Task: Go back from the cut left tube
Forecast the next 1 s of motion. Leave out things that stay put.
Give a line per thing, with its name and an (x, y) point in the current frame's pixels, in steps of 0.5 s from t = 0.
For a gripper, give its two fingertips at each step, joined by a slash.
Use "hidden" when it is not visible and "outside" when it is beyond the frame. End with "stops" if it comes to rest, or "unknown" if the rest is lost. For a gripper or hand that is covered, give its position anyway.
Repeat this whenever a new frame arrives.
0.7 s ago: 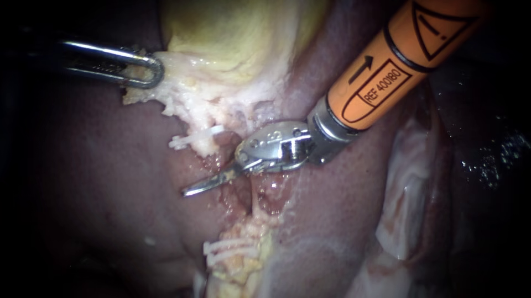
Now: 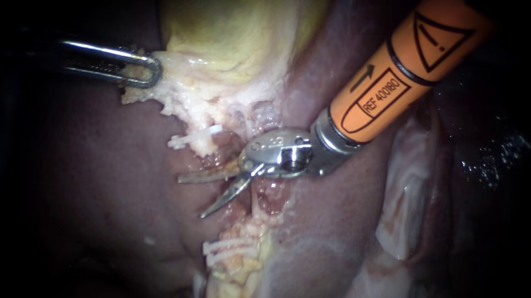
right gripper: (178, 180)/(202, 217) (270, 172)/(276, 218) (312, 154)/(315, 199)

